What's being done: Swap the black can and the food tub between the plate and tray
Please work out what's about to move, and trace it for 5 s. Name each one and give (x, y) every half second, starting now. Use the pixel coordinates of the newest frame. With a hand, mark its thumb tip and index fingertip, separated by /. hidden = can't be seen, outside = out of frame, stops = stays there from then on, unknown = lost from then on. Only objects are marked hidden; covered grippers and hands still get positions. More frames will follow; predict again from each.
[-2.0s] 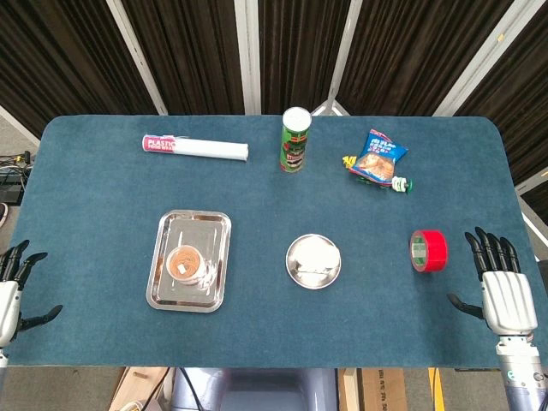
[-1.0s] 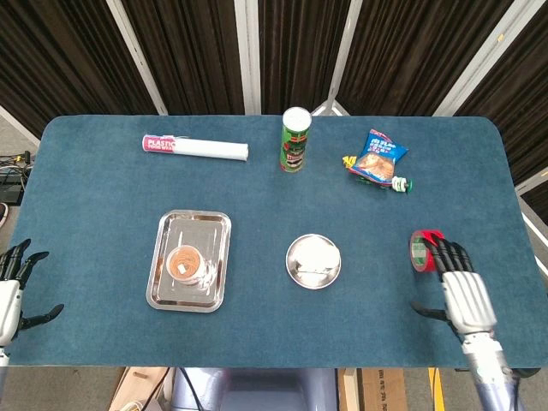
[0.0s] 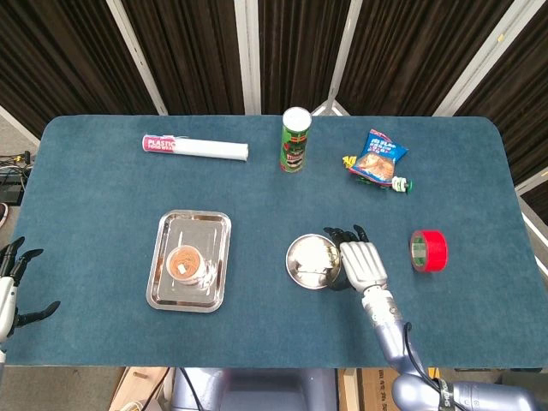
black can with gold lid: (314, 258) (314, 258) (312, 253) (289, 236) (258, 230) (252, 234) stops
left robot hand: (60, 302)/(43, 250) (59, 302)/(43, 250) (56, 302)/(39, 250) (51, 301)/(32, 249) (44, 296)/(23, 247) (40, 295)/(18, 246) (60, 291)/(43, 241) (109, 284)/(106, 228) (162, 285)/(169, 230) (183, 288)/(194, 240) (192, 282)/(203, 242)
right robot hand: (328, 285)/(325, 229) (314, 271)/(313, 228) (306, 265)/(308, 235) (282, 248)/(288, 217) (250, 242)/(254, 211) (248, 250)/(245, 209) (294, 271)/(286, 214) (388, 301)/(397, 240) (417, 309)/(432, 246) (418, 307)/(433, 245) (419, 305)/(436, 243)

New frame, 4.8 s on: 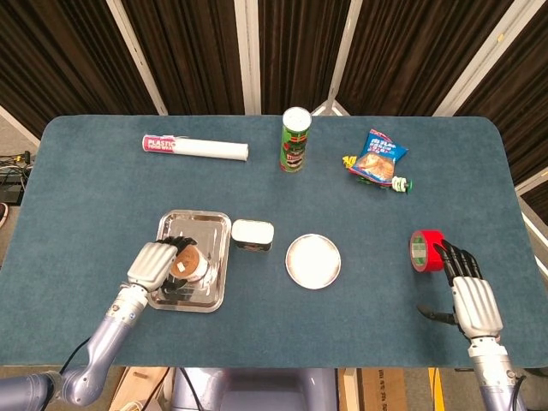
black can with gold lid: (252, 235) (252, 235) (252, 235) (252, 235) (252, 235) (252, 235) (252, 235) (256, 237) (237, 234) (202, 234) (184, 251)
round clear food tub: (188, 263) (202, 262) (233, 277) (257, 289) stops
left robot hand: (186, 281)/(196, 242) (201, 283)/(212, 241) (225, 297)/(242, 253) (244, 312)/(267, 264) (241, 300)/(259, 248) (245, 267)/(255, 217) (248, 252)/(255, 207) (252, 252)/(259, 217) (235, 248)/(240, 218) (203, 248)/(205, 217) (183, 266)/(189, 231)
right robot hand: (418, 306)/(434, 244) (421, 305)/(439, 242) (426, 304)/(445, 240) (429, 302)/(450, 239) (428, 302)/(449, 240) (427, 301)/(447, 240) (426, 301)/(446, 240) (426, 301)/(445, 240) (425, 302)/(444, 240) (423, 302)/(441, 241) (421, 304)/(438, 242)

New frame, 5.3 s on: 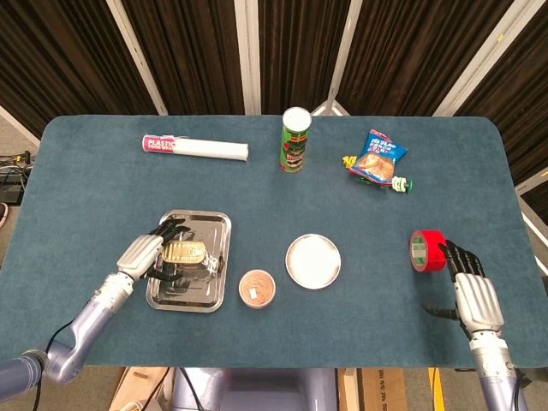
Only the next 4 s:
round clear food tub: (257, 289) (257, 289) (257, 289) (257, 289) (257, 289) (265, 281) (281, 267) (310, 259) (313, 255)
left robot hand: (181, 276)/(190, 229) (142, 261)/(140, 203) (64, 287)/(45, 230) (63, 285)/(40, 229) (61, 282)/(36, 228) (59, 279)/(32, 227) stops
right robot hand: (422, 305)/(438, 243) (400, 307)/(408, 245) (312, 336)/(289, 273) (265, 333)/(240, 275) (262, 316)/(241, 260) (269, 306)/(253, 258) (281, 289)/(272, 246) (308, 278)/(302, 237) (322, 273)/(313, 216)

